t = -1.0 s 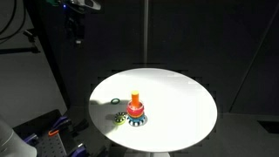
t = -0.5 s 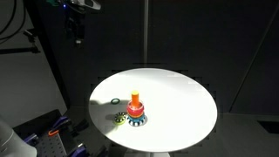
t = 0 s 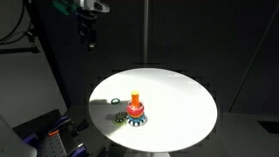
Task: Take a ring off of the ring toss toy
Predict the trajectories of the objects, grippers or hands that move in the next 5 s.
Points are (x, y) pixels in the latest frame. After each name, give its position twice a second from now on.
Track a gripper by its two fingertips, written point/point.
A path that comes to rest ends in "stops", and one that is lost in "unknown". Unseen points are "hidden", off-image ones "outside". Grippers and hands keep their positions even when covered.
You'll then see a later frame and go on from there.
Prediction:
gripper: (90, 52)/(83, 45) (107, 62)/(101, 56) (117, 76)/(112, 70) (120, 83)/(115, 76) (122, 84)/(117, 77) (128, 91)/(123, 82) (129, 99)/(125, 89) (134, 108)/(130, 97) stops

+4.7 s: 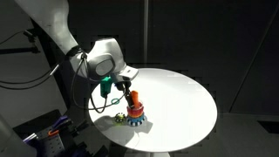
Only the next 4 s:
clear plastic ring: (135, 106) (136, 105) (136, 105) (135, 102) (134, 92) (128, 85) (122, 87) (119, 108) (117, 124)
gripper: (133, 109)/(130, 99) (133, 110)/(130, 100) (133, 111)/(130, 102) (134, 107)/(130, 98) (131, 99)/(128, 90) (126, 88)/(123, 79) (119, 89)/(116, 81) (116, 98)/(113, 90) (117, 105)/(114, 97)

